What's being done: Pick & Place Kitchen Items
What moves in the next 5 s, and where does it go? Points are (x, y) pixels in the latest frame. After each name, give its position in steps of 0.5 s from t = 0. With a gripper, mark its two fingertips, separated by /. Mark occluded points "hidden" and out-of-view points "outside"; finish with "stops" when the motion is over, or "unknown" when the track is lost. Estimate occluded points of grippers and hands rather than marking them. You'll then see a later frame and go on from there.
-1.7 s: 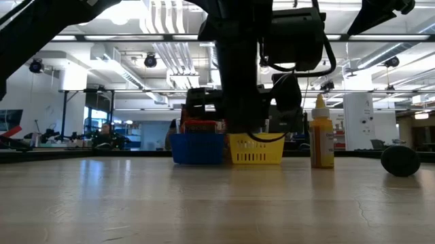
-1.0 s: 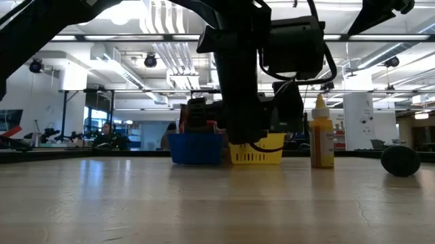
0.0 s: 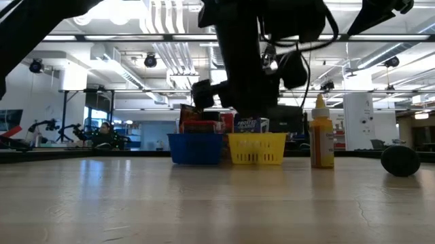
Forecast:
robot's left gripper: (257, 113)/(243, 117) (235, 77)/(226, 83) outside outside (158, 12)/(156, 5) (157, 19)/(154, 12) (157, 20)/(154, 13) (157, 21)/(154, 14) (157, 21)/(154, 14) (157, 22)/(154, 15) (156, 26)/(154, 20)
robot's right gripper: (348, 34)/(351, 34) (348, 35)/(351, 36) (357, 41)/(358, 43) (337, 28)/(336, 33) (340, 52)/(339, 57) (345, 53)/(345, 61) (332, 87)/(333, 91) (322, 107)/(325, 110) (315, 105)/(318, 108) stops

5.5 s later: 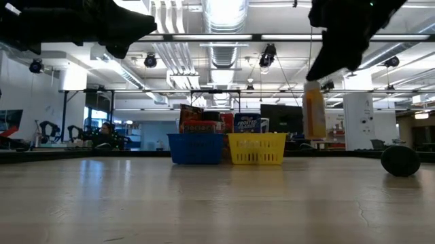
orange squeeze bottle: (314, 107) (291, 92) (273, 89) (268, 100) (266, 109) (265, 120) (265, 131) (265, 136) stops
robot's left gripper: (156, 25)/(154, 19) (156, 25)/(154, 19) (156, 25)/(154, 19) (156, 25)/(154, 20) (156, 25)/(154, 20) (157, 27)/(155, 21) (157, 29)/(155, 23) (157, 30)/(155, 24) (157, 30)/(155, 24) (157, 44)/(156, 39) (152, 75)/(152, 73)
robot's right gripper: (308, 81)/(308, 82) (283, 55)/(283, 56) (271, 62)/(272, 63) (265, 79)/(265, 80) (264, 83)/(264, 84) (266, 90)/(266, 90) (262, 111)/(263, 111) (261, 115)/(261, 115) (260, 111)/(263, 112) (272, 65)/(274, 69) (318, 57)/(319, 61)

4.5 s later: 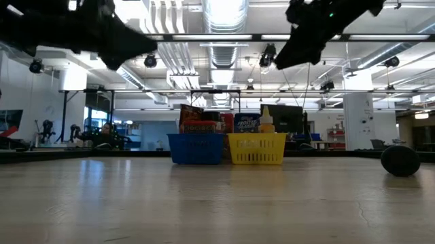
dark squeeze bottle with white label: (400, 161) (400, 161) (400, 161) (400, 161) (400, 161) (400, 161) (404, 160) (408, 160) (410, 159) (412, 159) (365, 113)
robot's left gripper: (157, 44)/(156, 39) (152, 75)/(152, 73) (152, 76)/(152, 75) (152, 76)/(152, 75) stops
robot's right gripper: (272, 65)/(274, 69) (318, 57)/(319, 61) (366, 55)/(370, 65) (396, 70)/(407, 77) (391, 66)/(432, 71) (374, 108)/(413, 110) (376, 145)/(428, 146) (384, 179)/(431, 184) (387, 180)/(422, 183) (385, 176)/(408, 177) (340, 126)/(354, 129)

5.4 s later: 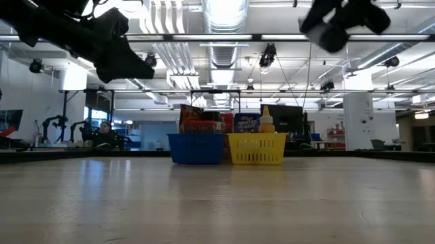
dark squeeze bottle with white label: (326, 36) (318, 6) (319, 0) hidden hidden (257, 0) (259, 0) (260, 0) (259, 0) stops
robot's left gripper: (153, 76)/(154, 72) (181, 13)/(180, 3) (214, 2)/outside (249, 2)/outside outside outside outside outside outside (256, 9)/outside (241, 9)/outside
robot's right gripper: (302, 37)/(312, 45) outside outside outside outside outside outside outside outside outside outside

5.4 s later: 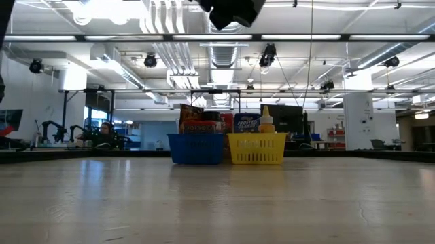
dark squeeze bottle with white label: (255, 0) (259, 3) (261, 1) (262, 0) (262, 0) (263, 0) (264, 0) (265, 1) (268, 6) (271, 45) (271, 81)
robot's left gripper: (253, 18)/(250, 8) (258, 20)/(256, 12) (260, 18)/(258, 9) (260, 18)/(257, 10) (261, 17)/(258, 9) (263, 14)/(261, 6) (263, 14)/(260, 6) (263, 14)/(260, 4) (227, 32)/(228, 22) (199, 25)/(204, 16) (192, 18)/(198, 8)
robot's right gripper: outside outside outside outside outside outside outside outside outside (274, 26)/(276, 31) (272, 69)/(274, 72)

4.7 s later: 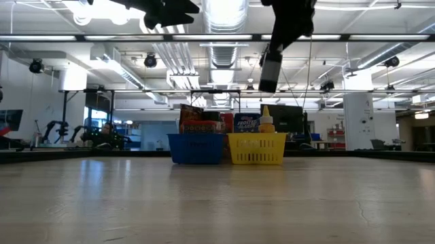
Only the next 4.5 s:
dark squeeze bottle with white label: (272, 66) (270, 91) (269, 107) (270, 126) (269, 134) stops
robot's left gripper: (193, 20)/(199, 11) (192, 18)/(198, 9) (192, 19)/(198, 9) (192, 19)/(197, 10) (192, 21)/(197, 13) (192, 21)/(197, 13) (192, 21)/(197, 12) (187, 30)/(191, 21) (161, 35)/(161, 33) (148, 33)/(148, 32)
robot's right gripper: (272, 49)/(274, 52) (269, 75)/(272, 78) (266, 85)/(269, 88) (267, 109)/(270, 111) (263, 117)/(266, 119) (266, 122)/(270, 124) (264, 114)/(268, 116) (269, 68)/(271, 74) (310, 40)/(310, 40) (334, 37)/(334, 37)

